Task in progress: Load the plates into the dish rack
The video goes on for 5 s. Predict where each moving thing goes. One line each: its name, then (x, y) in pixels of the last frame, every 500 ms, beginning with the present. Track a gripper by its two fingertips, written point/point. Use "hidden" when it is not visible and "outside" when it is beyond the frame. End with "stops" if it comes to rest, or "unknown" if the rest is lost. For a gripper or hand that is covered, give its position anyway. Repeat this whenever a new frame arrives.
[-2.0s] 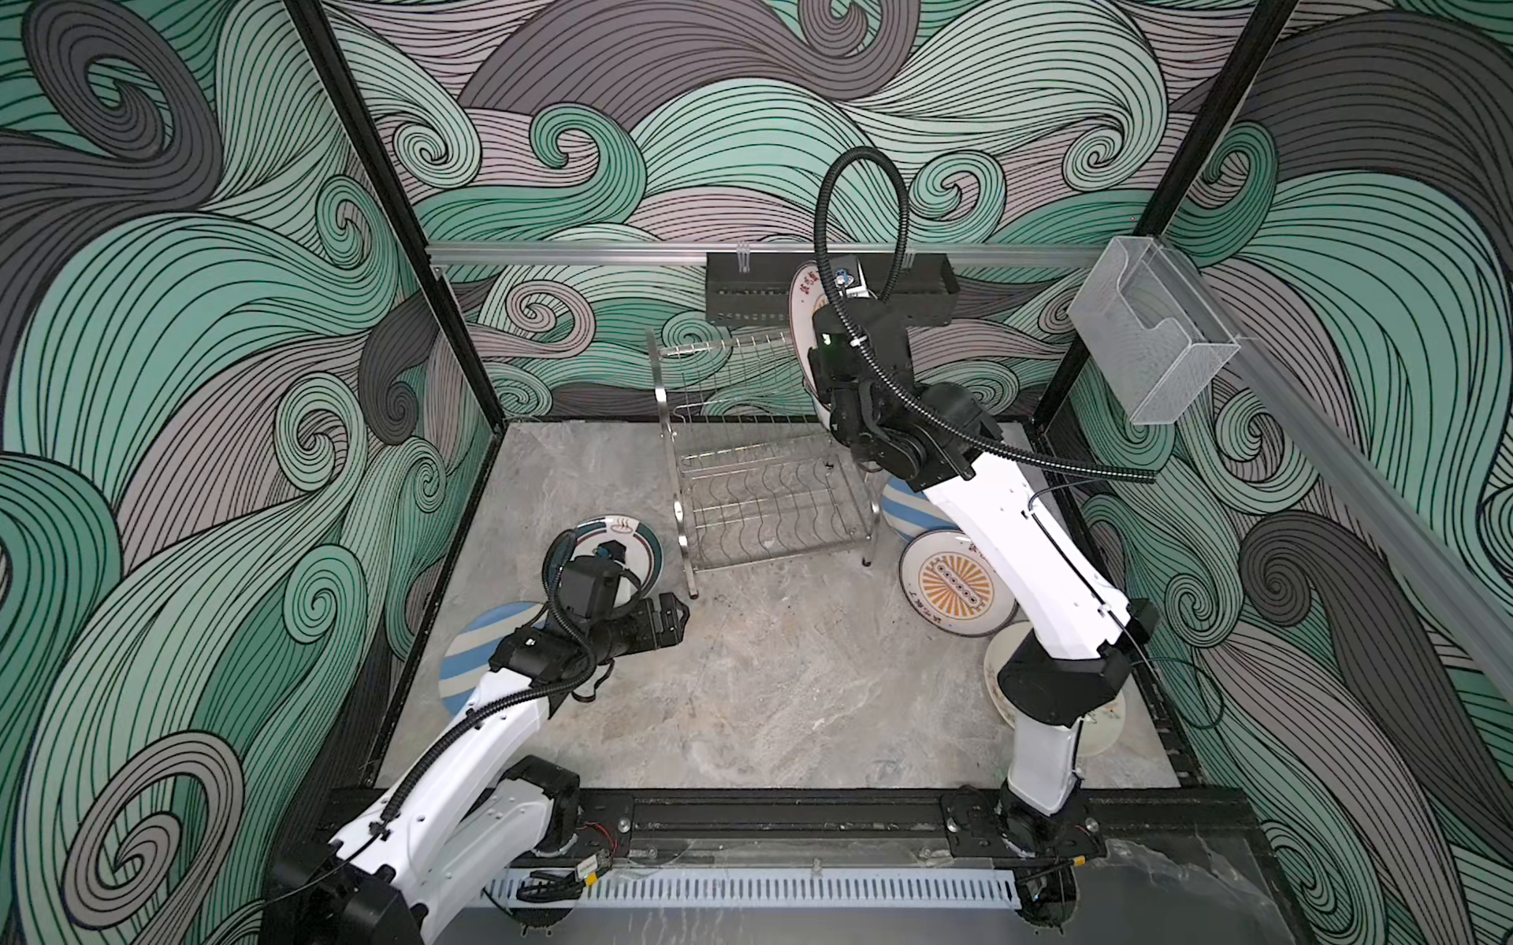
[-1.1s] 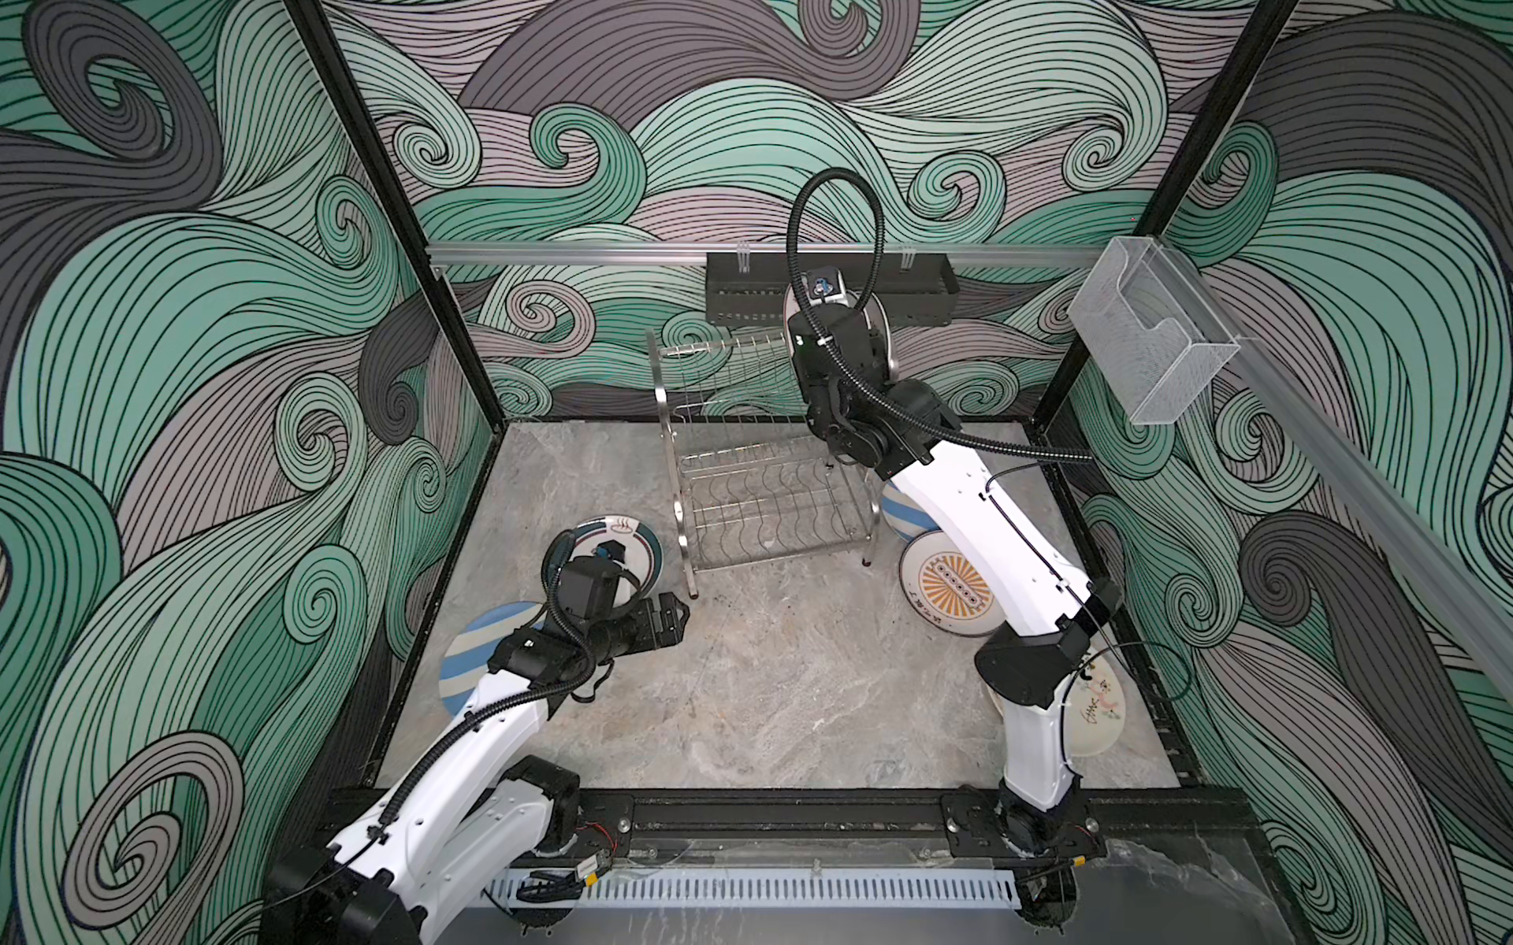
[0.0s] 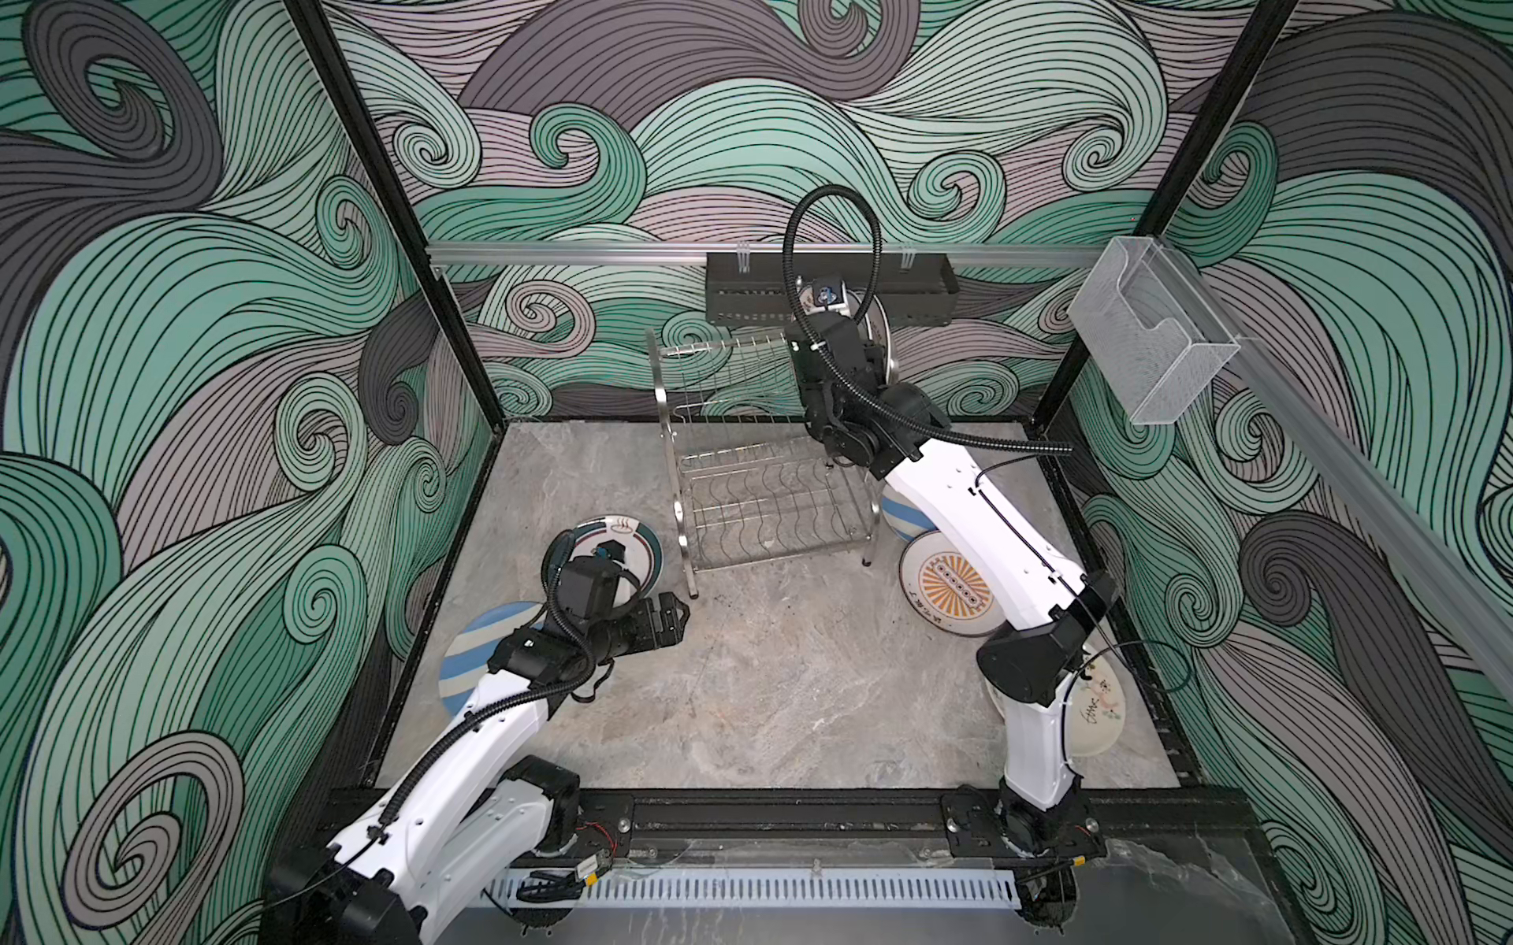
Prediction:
blue and white striped plate: (496, 659) (496, 659) (496, 659) (496, 659) (496, 659) (496, 659) (496, 659) (497, 661) (499, 671) (506, 674) (536, 679)
robot's left gripper: (636, 619)/(688, 610) (632, 621)/(684, 610) (614, 607)/(670, 595) (585, 615)/(644, 598) (555, 654)/(612, 627) (557, 671)/(610, 638) (575, 662)/(626, 632) (588, 665)/(638, 634) (543, 654)/(597, 621) (559, 663)/(609, 629) (589, 656)/(635, 621)
robot's right gripper: (844, 347)/(855, 345) (833, 346)/(868, 340) (824, 378)/(875, 364) (802, 569)/(836, 540) (812, 650)/(841, 620) (808, 659)/(838, 631) stops

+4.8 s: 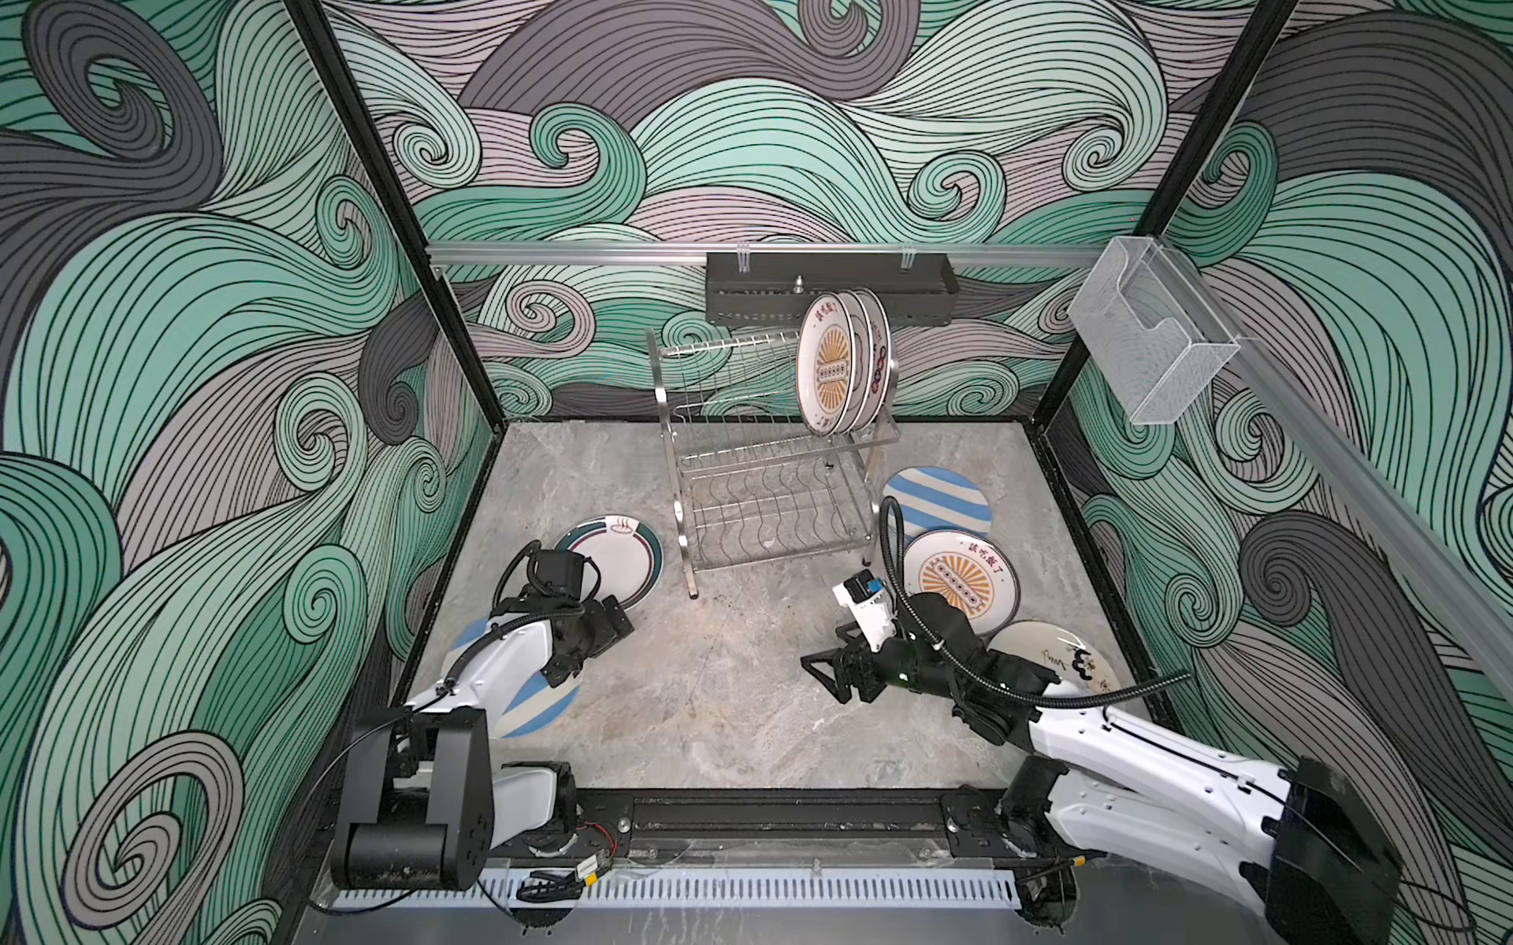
blue and white striped plate: (513, 676) (570, 683) (626, 680) (653, 676) (654, 672) (655, 671) (665, 666) (674, 664) (681, 664) (696, 661) (724, 631)
robot's left gripper: (575, 659)/(622, 624) (619, 647)/(662, 616) (682, 646)/(726, 625) (718, 633)/(763, 619) (583, 649)/(633, 616) (575, 680)/(620, 640) (603, 668)/(642, 632) (613, 662)/(650, 629) (618, 662)/(657, 632) (620, 663)/(660, 635) (604, 622)/(648, 595)
robot's right gripper: (803, 662)/(835, 634) (795, 665)/(828, 639) (797, 658)/(830, 635) (808, 649)/(842, 631) (761, 670)/(792, 653) (723, 657)/(754, 648) (702, 656)/(730, 647) (700, 650)/(721, 645) (714, 654)/(727, 651) (716, 638)/(719, 637) (764, 631)/(766, 630)

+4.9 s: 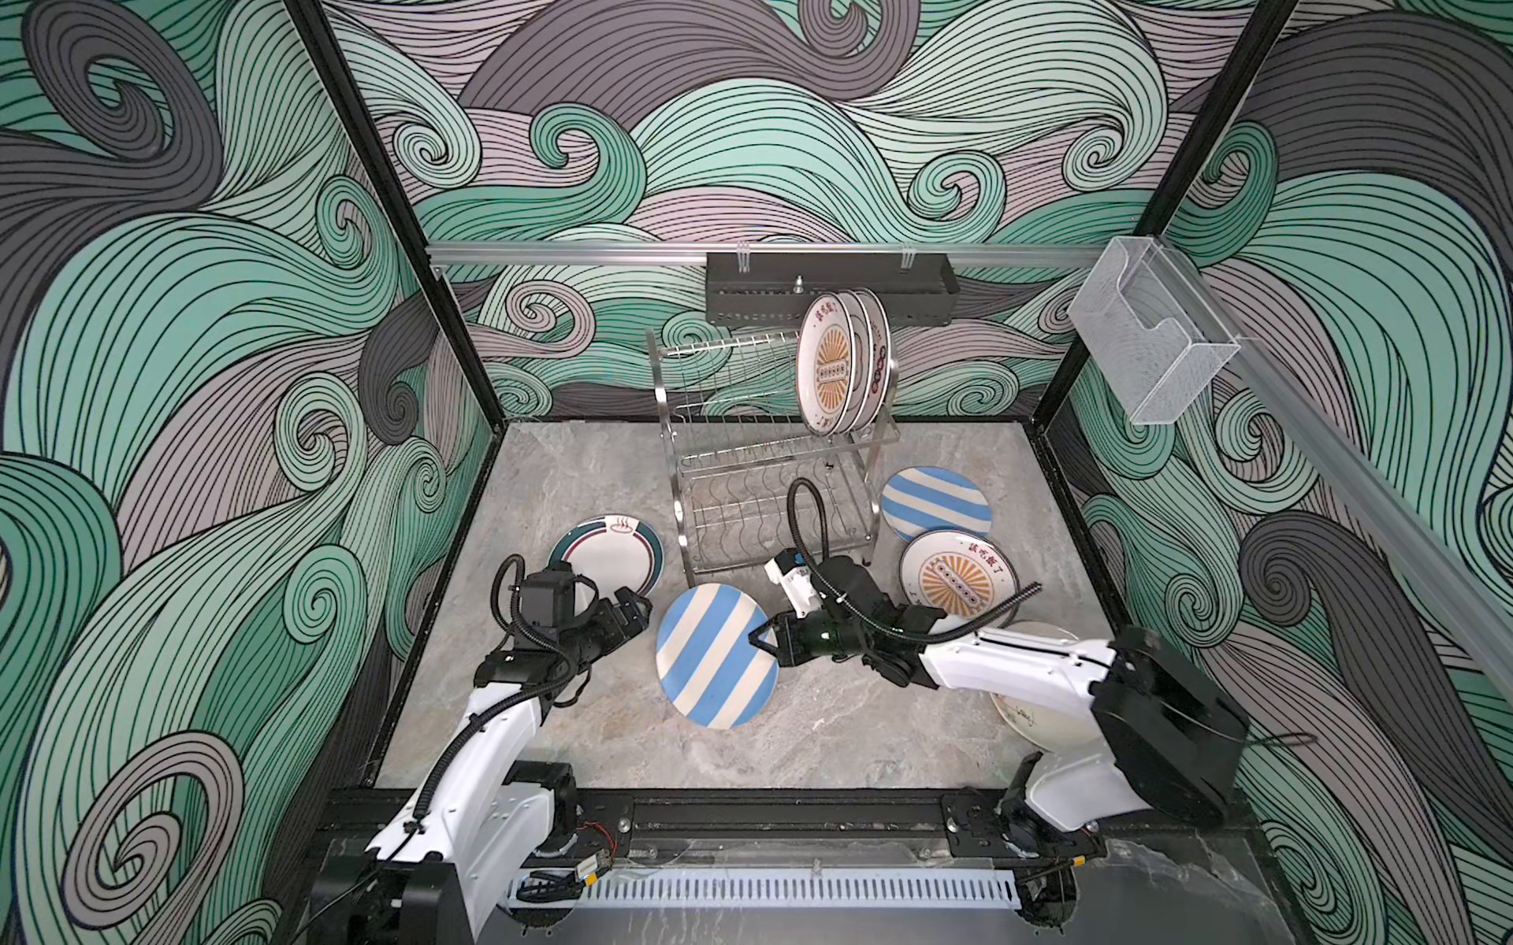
blue and white striped plate: (716, 654) (756, 535) (795, 416) (807, 363) (805, 349) (804, 339) (804, 347) (806, 358) stops
robot's left gripper: (606, 631)/(649, 603) (605, 608)/(650, 582) (611, 606)/(655, 583) (612, 607)/(657, 586) (615, 613)/(659, 591) (615, 614)/(660, 592) (617, 614)/(661, 593) (617, 615)/(662, 594) (616, 615)/(660, 594) (614, 615)/(659, 593) (596, 593)/(644, 570)
robot's right gripper: (750, 638)/(752, 637) (836, 547)/(839, 545) (851, 421)/(856, 420) (825, 355)/(829, 354) (842, 329)/(846, 328) (830, 336)/(834, 335) (832, 344)/(836, 344) (820, 352)/(833, 351) (809, 355)/(847, 350) (837, 350)/(889, 340) (841, 490)/(881, 468)

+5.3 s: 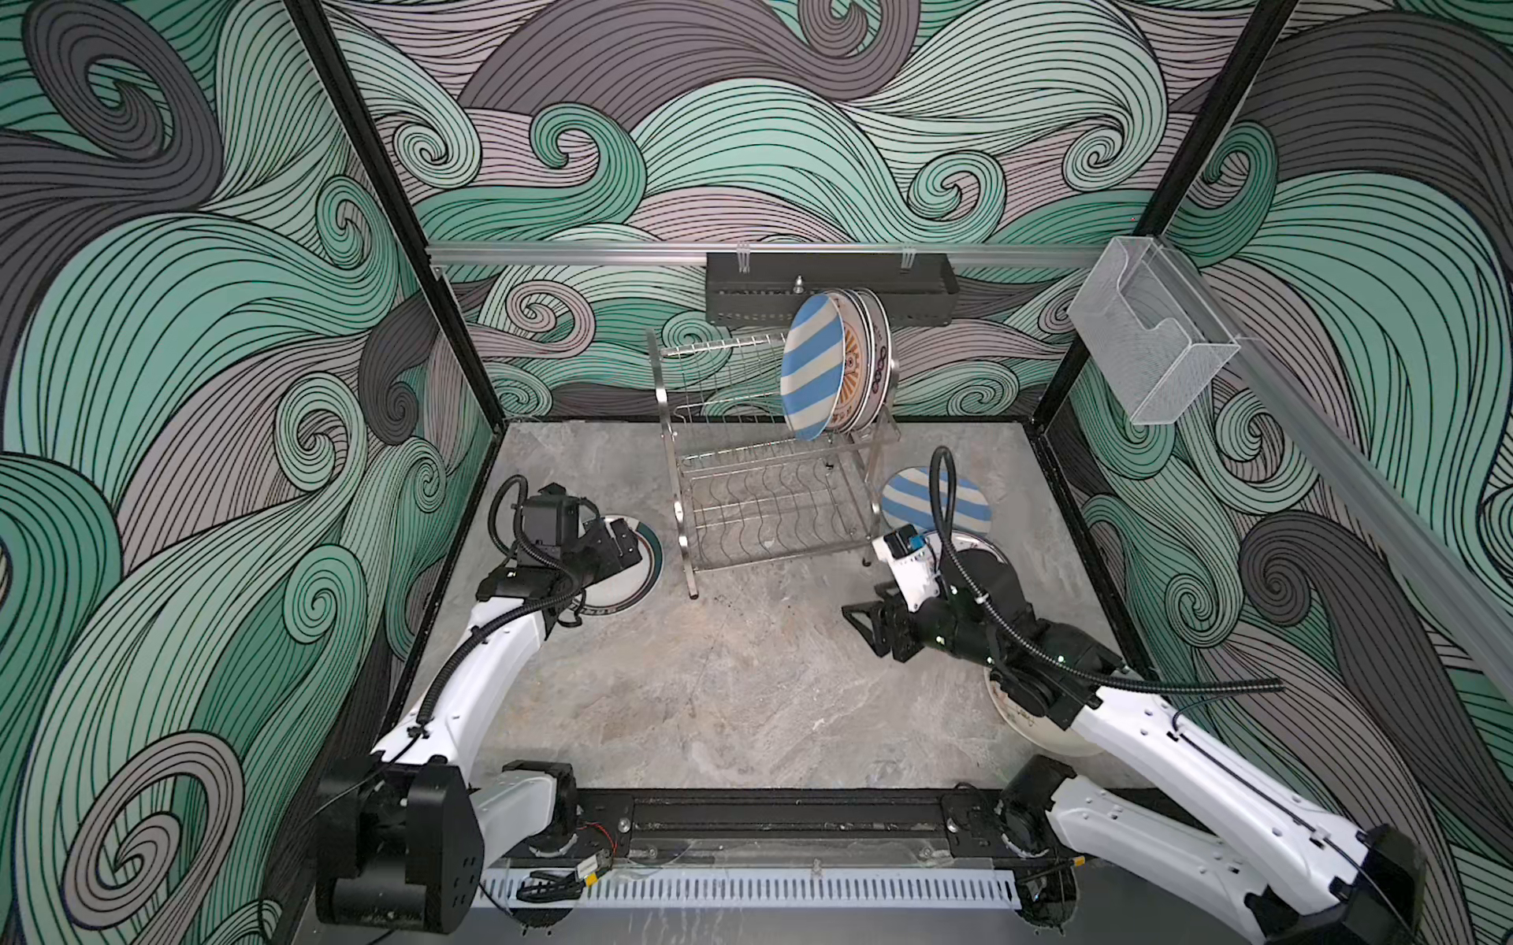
white plate with green and red rim: (605, 565) (605, 565) (605, 565) (605, 565) (603, 567) (601, 579) (601, 628) (601, 652) (601, 654) (648, 673) (664, 676)
robot's left gripper: (583, 559)/(634, 536) (583, 551)/(634, 529) (588, 563)/(637, 542) (596, 584)/(645, 562) (599, 591)/(647, 569) (606, 607)/(653, 583) (646, 639)/(694, 619) (643, 665)/(694, 645) (645, 664)/(695, 644) (693, 658)/(741, 647) (688, 634)/(741, 627)
robot's right gripper: (843, 609)/(874, 589) (850, 649)/(883, 632) (843, 647)/(877, 632) (843, 652)/(879, 637) (842, 653)/(878, 638) (836, 654)/(872, 639) (829, 657)/(864, 642) (820, 653)/(856, 639) (817, 655)/(851, 640) (810, 657)/(846, 642) (782, 654)/(815, 643)

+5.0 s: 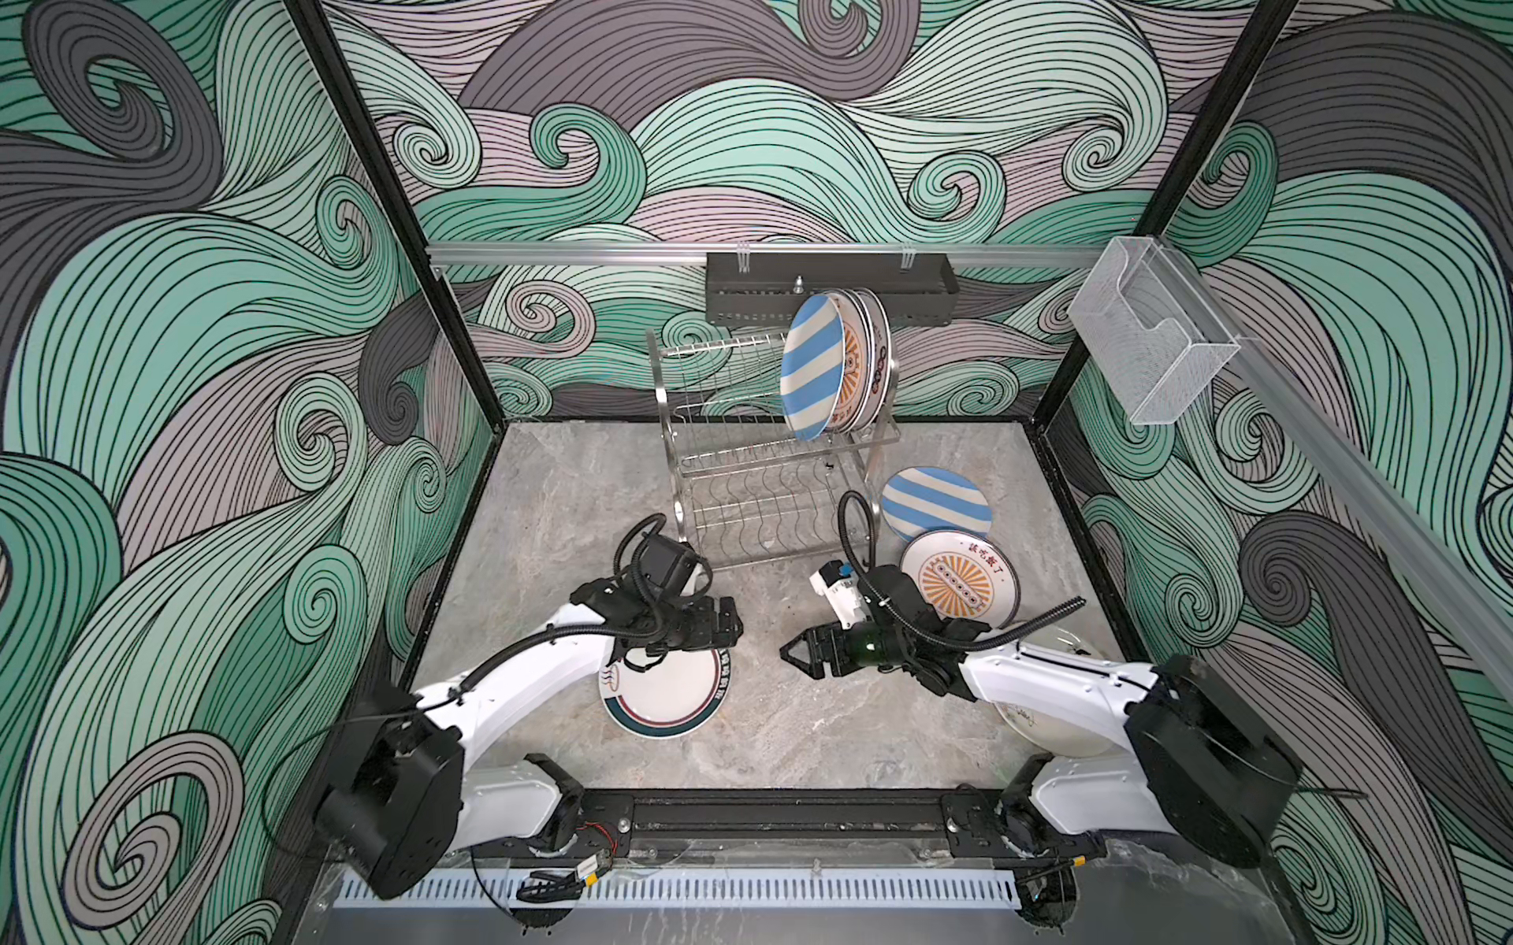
white plate with green and red rim: (664, 676) (667, 671) (670, 671) (683, 668) (693, 664) (697, 650) (735, 633) (805, 533) (795, 400) (778, 335) (780, 345)
robot's left gripper: (688, 634)/(741, 627) (579, 658)/(633, 631) (607, 665)/(657, 641) (629, 664)/(675, 642) (638, 662)/(682, 641) (643, 648)/(687, 627) (638, 621)/(684, 603) (623, 603)/(674, 591) stops
robot's right gripper: (782, 654)/(815, 643) (734, 654)/(765, 648) (706, 663)/(736, 658) (709, 657)/(735, 654) (724, 651)/(738, 649) (733, 639)/(736, 638) (774, 622)/(777, 621) (871, 528)/(875, 526) (837, 396)/(842, 395) (821, 336)/(826, 335) (814, 346)/(819, 346)

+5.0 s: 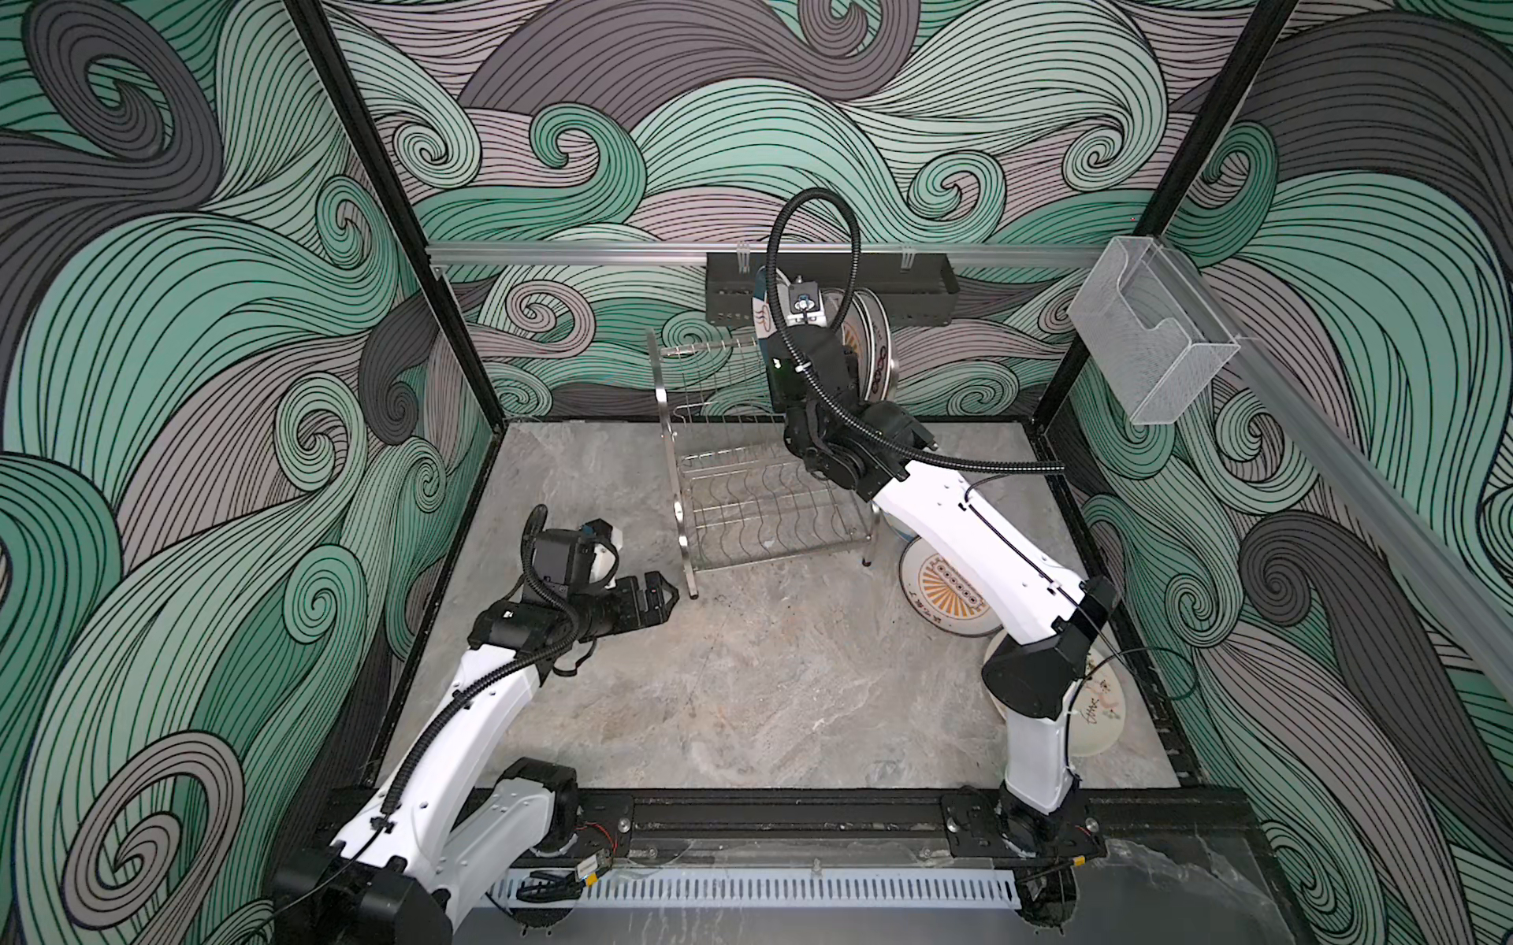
robot's right gripper: (814, 346)/(819, 346) (816, 350)/(821, 350) (812, 358)/(817, 358) (801, 363)/(818, 363) (787, 361)/(822, 357) (852, 354)/(904, 347) (965, 499)/(1012, 503) (924, 574)/(970, 581) (897, 590)/(947, 596) (881, 596)/(928, 603) (855, 607)/(900, 612)

